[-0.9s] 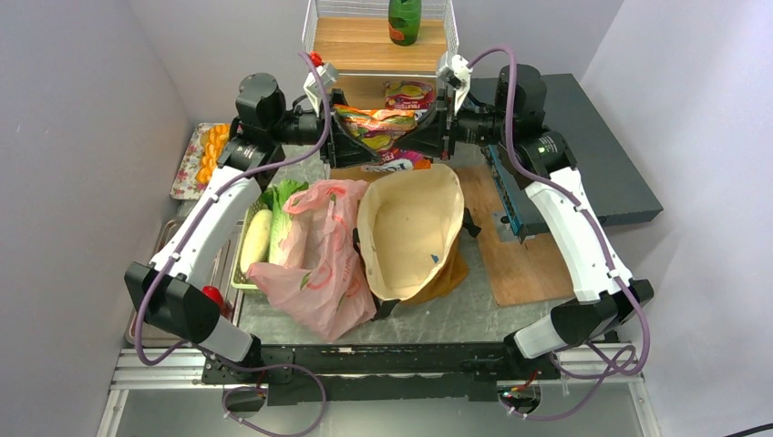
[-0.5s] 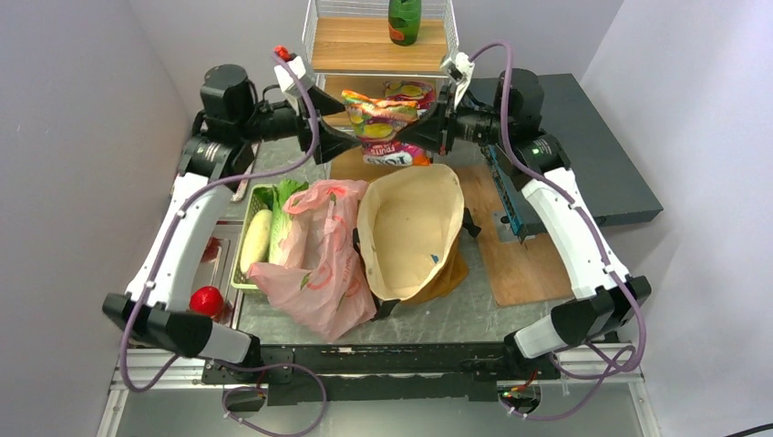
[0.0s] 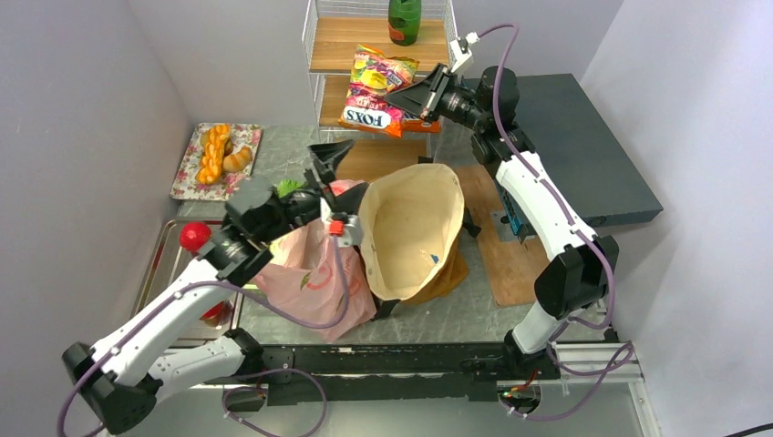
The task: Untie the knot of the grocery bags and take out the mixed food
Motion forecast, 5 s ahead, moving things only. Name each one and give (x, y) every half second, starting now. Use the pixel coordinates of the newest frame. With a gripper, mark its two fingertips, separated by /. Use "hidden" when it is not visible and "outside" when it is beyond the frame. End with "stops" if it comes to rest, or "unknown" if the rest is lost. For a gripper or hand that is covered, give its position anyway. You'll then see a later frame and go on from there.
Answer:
orange Fox's candy bag: (376, 92) (370, 95) (372, 101) (374, 105) (374, 104) (362, 116) (349, 129) (353, 118) (359, 106) stops
robot's left gripper: (355, 142)/(368, 181) (374, 137)/(379, 159) (358, 117)/(365, 137) (362, 124)/(364, 136) (365, 121)/(365, 122) (347, 136)/(347, 136) (340, 135)/(340, 136) (339, 96)/(339, 97) (340, 77)/(344, 103) (348, 107)/(350, 130) (346, 107)/(354, 144)
robot's right gripper: (386, 97)/(386, 97) (381, 99)/(381, 100) (381, 105)/(381, 106) (382, 111)/(382, 111) (381, 110)/(381, 111) (390, 94)/(398, 112) (401, 100)/(414, 110) (404, 104)/(419, 110) (418, 91)/(432, 99) (417, 91)/(429, 99) (415, 103)/(429, 106)

